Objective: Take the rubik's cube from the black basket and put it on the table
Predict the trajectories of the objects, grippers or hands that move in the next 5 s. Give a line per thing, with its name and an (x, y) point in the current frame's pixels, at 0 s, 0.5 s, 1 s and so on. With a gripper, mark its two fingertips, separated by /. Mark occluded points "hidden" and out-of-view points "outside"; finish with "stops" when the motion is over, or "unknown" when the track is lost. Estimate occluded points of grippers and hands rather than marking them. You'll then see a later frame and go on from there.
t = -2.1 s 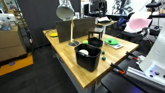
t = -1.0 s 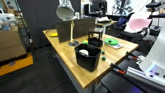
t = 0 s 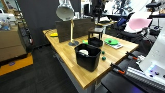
gripper: (99, 21)/(93, 22) (98, 22)/(92, 22) (95, 27)/(87, 27) (95, 27)/(87, 26) (94, 28)/(87, 28) (92, 32)/(84, 32) (91, 32)/(83, 32) (92, 32)/(84, 33) (90, 36)/(82, 38) stops

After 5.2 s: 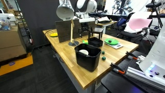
rubik's cube: (85, 43) (85, 43) (85, 43) (85, 43) (85, 43) (87, 41) (89, 39) (96, 41) (101, 42) (102, 43) (105, 45)
gripper: (90, 37)/(82, 38) (90, 39)/(82, 40) (89, 41)/(82, 41) (89, 42)/(81, 43) (87, 43)/(83, 43) (87, 41)/(82, 41) (92, 38)/(87, 39) (100, 41)/(95, 42) (104, 41)/(98, 42) (105, 42)/(100, 43) (115, 46)/(109, 46)

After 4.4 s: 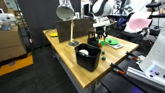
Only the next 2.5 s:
rubik's cube: (101, 42) (104, 45) (107, 47) (110, 49) stops
gripper: (104, 42)/(99, 43) (114, 45)/(108, 46) (114, 48)/(108, 48) (113, 48)/(107, 48) (113, 45)/(105, 45) (114, 40)/(105, 39)

